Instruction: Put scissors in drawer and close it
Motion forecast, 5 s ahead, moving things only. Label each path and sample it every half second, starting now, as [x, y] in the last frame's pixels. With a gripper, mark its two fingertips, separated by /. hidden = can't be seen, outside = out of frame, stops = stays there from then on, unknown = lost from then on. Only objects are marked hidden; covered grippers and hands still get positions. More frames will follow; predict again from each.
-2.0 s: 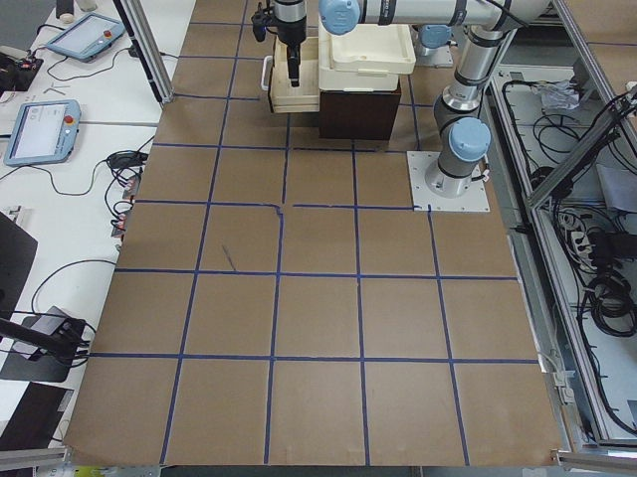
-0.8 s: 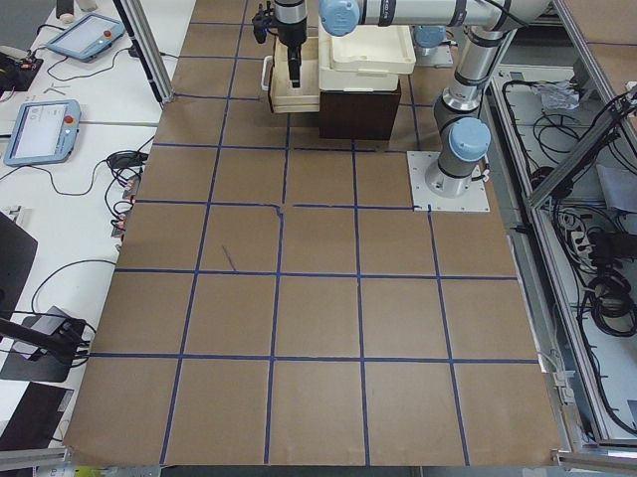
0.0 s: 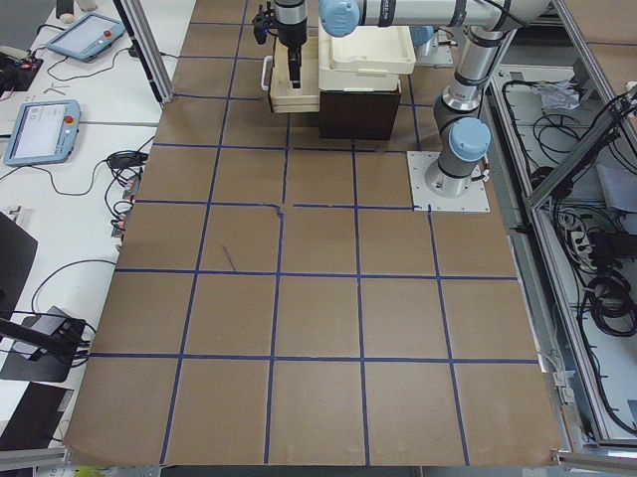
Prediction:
robot's right gripper: outside outside outside [294, 4]/outside [292, 11]/[275, 8] [287, 10]/[270, 7] [290, 13]/[274, 11] [287, 12]/[278, 11] [284, 6]/[277, 5] outside outside

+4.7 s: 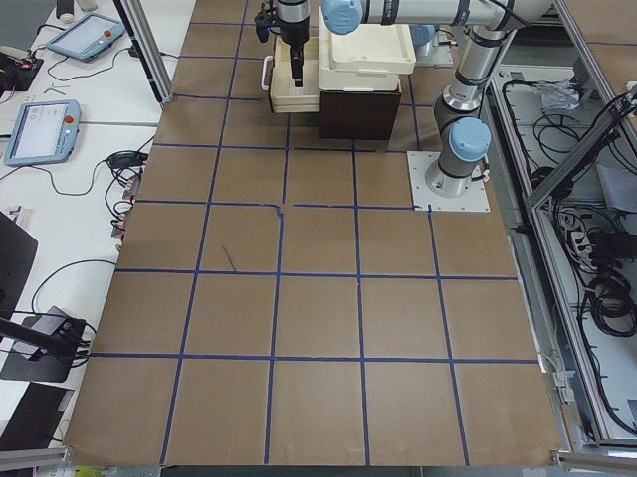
orange-handled scissors: hidden [261, 3] [261, 10] [264, 23] [270, 41] [275, 56] [279, 60] [283, 64] [286, 68] [288, 73] [290, 77]
robot's right gripper: outside outside [268, 7]/[259, 5] [270, 19]/[260, 17] [275, 31]/[265, 29] [282, 55]/[273, 53] [287, 63]/[277, 62] [292, 65]/[282, 64] [294, 66]/[285, 65] [299, 64]/[289, 63] [302, 63]/[287, 62]

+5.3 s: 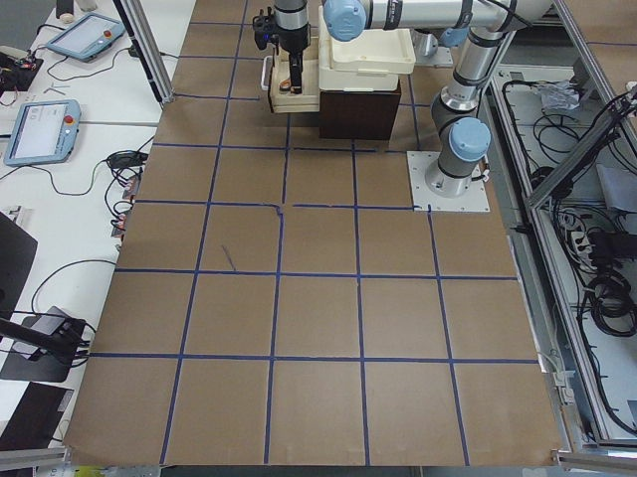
robot's right gripper: [298, 52]/[277, 50] [291, 0]/outside outside outside outside outside outside outside outside outside outside

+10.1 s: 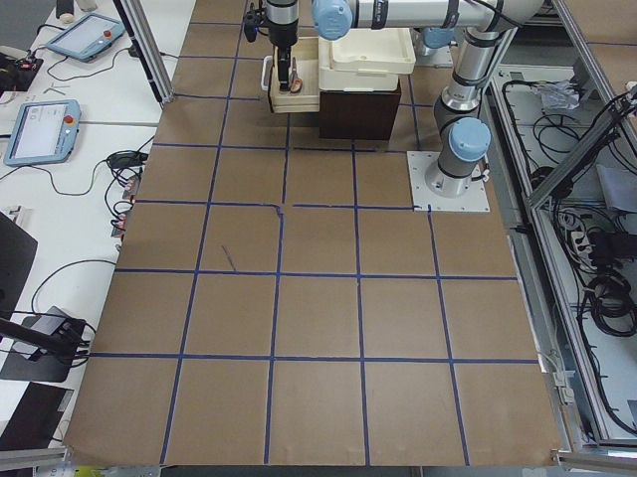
orange-handled scissors: [292, 80] [292, 80] [292, 80] [292, 80] [292, 80] [292, 80] [293, 80] [296, 80] [300, 80] [304, 80] [309, 80]
wooden drawer with white handle: [295, 77] [295, 77] [295, 77] [295, 77] [295, 77] [295, 77] [296, 77] [299, 77] [304, 77] [310, 77] [315, 77]
robot's left gripper: [285, 90]/[286, 69] [265, 94]/[268, 73] [243, 112]/[248, 91] [237, 112]/[241, 90] [250, 108]/[253, 87] [255, 111]/[259, 91] [261, 110]/[265, 90] [267, 110]/[271, 89] [273, 110]/[276, 90] [280, 108]/[283, 88] [287, 111]/[290, 90]

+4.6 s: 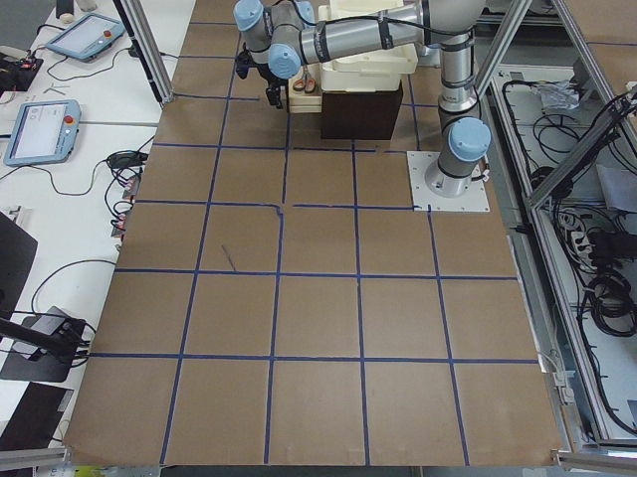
wooden drawer with white handle: [311, 77] [317, 77] [323, 77] [328, 77] [333, 77] [336, 77] stops
robot's left gripper: [281, 108]/[284, 88] [288, 111]/[291, 90] [295, 111]/[297, 90] [301, 110]/[303, 90] [305, 109]/[306, 89] [311, 108]/[311, 88] [313, 108]/[313, 87] [313, 107]/[313, 86] [296, 106]/[298, 85] [282, 103]/[284, 82] [282, 102]/[284, 81]

